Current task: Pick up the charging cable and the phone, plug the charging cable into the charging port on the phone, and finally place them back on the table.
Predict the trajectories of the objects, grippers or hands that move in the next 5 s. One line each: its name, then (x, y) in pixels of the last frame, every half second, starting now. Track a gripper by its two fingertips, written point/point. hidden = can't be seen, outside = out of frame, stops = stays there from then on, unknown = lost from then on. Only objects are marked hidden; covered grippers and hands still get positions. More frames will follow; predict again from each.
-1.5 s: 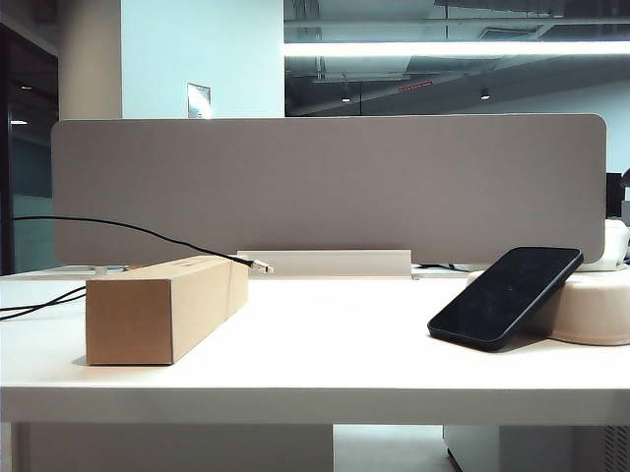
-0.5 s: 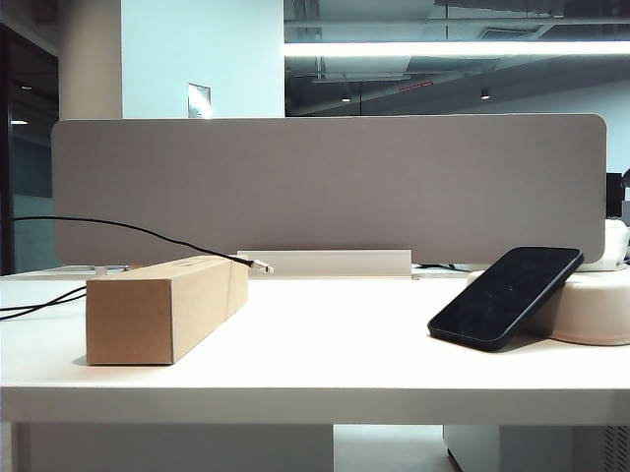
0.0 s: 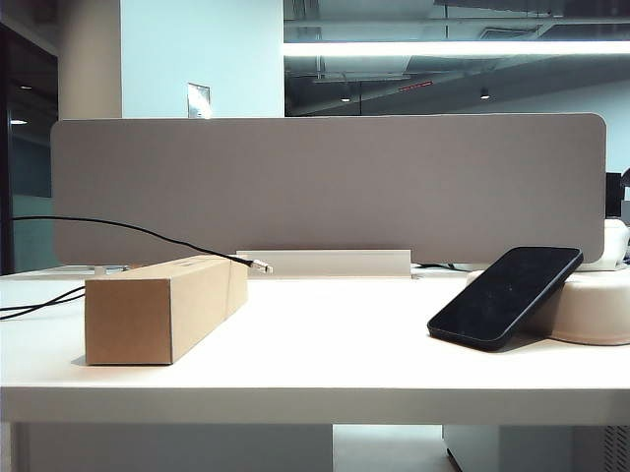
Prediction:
black smartphone: (505, 298) (505, 298) (505, 298) (505, 298) (505, 298) (505, 298) (505, 298) (505, 298) (505, 298) (504, 296) (492, 280)
robot's left gripper: outside outside outside outside outside (38, 61)/(41, 61) (93, 56)/(96, 55) (92, 61)/(96, 60) stops
robot's right gripper: outside outside outside outside outside (595, 161)/(606, 168) (542, 253)/(604, 304) (505, 284)/(574, 348) (476, 288)/(534, 347) (495, 308)/(530, 338) (488, 300)/(491, 303)

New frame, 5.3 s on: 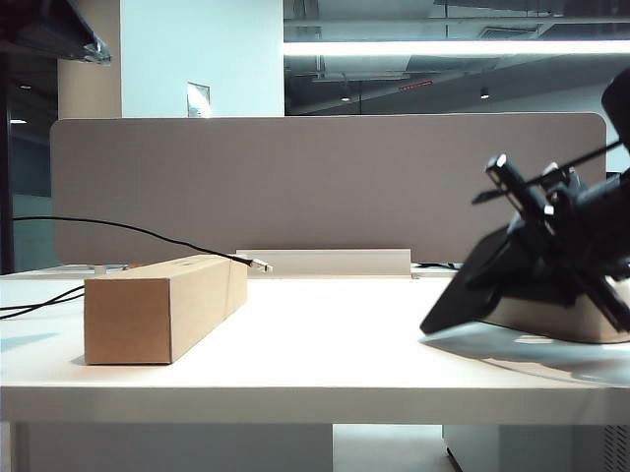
black smartphone: (484, 276) (503, 151) (520, 90) (531, 95) (535, 104) (533, 104) (533, 103) (533, 105) (533, 104) (526, 83) (514, 30)
black charging cable: (128, 228) (128, 228) (128, 228) (128, 228) (128, 228) (128, 228) (128, 228) (126, 213) (127, 187) (133, 152) (137, 136)
robot's left gripper: (103, 59)/(106, 58) (184, 78)/(187, 77) (216, 127)/(218, 127) (271, 180)/(272, 182) (257, 226)/(254, 241) (255, 245)/(249, 268) (255, 262)/(250, 283) (249, 265)/(246, 274) (254, 257)/(253, 260) (286, 134)/(287, 135) (303, 46)/(305, 43)
robot's right gripper: (477, 291)/(480, 295) (487, 142)/(490, 145) (519, 114)/(523, 117) (525, 125)/(529, 128) (527, 134)/(531, 137) (525, 133)/(529, 136) (525, 133)/(529, 137) (526, 137)/(530, 140) (527, 138)/(530, 141) (520, 116)/(524, 120) (510, 57)/(513, 61)

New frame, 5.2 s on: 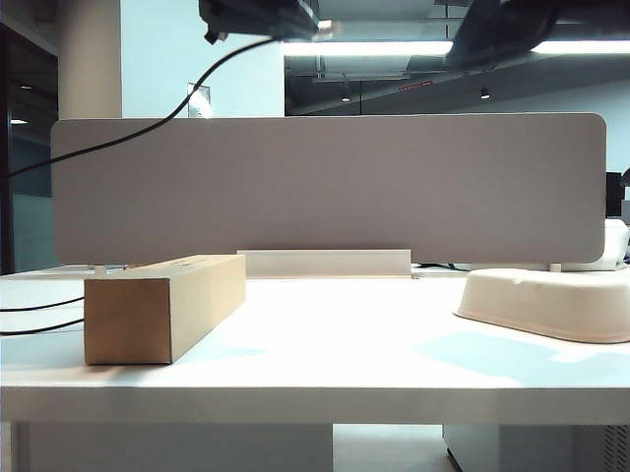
black charging cable: (138, 133) (126, 127) (124, 122) (137, 115) (144, 115) (146, 117) (143, 112) (143, 110) (142, 106) stops
robot's left gripper: (309, 26)/(310, 22) outside outside outside outside outside outside outside outside outside outside
robot's right gripper: (512, 10)/(515, 15) outside outside outside outside outside outside outside outside outside outside

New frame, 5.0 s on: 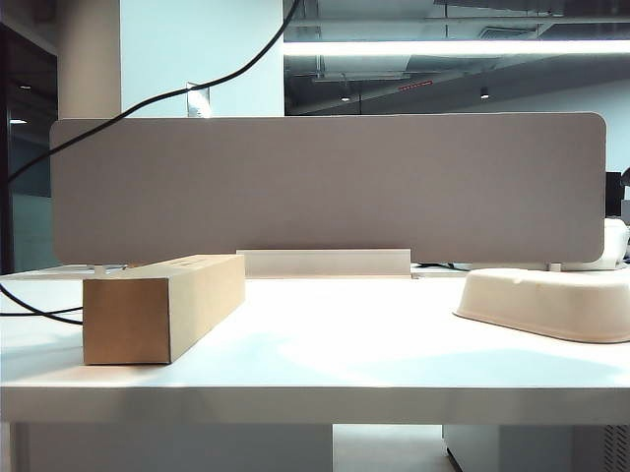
black smartphone: hidden hidden hidden hidden (507, 2) (520, 90) (539, 231) (541, 275) (544, 301) (547, 305) (547, 305)
black charging cable: (143, 103) (143, 104) (148, 108) (157, 116) (188, 174) (206, 226) (201, 249) (214, 253) (202, 254) (195, 257) (195, 257)
robot's right gripper: outside outside outside outside outside (532, 113)/(535, 116) (523, 256)/(527, 260) (529, 289)/(539, 298) (528, 298)/(578, 341) (598, 286)/outside outside

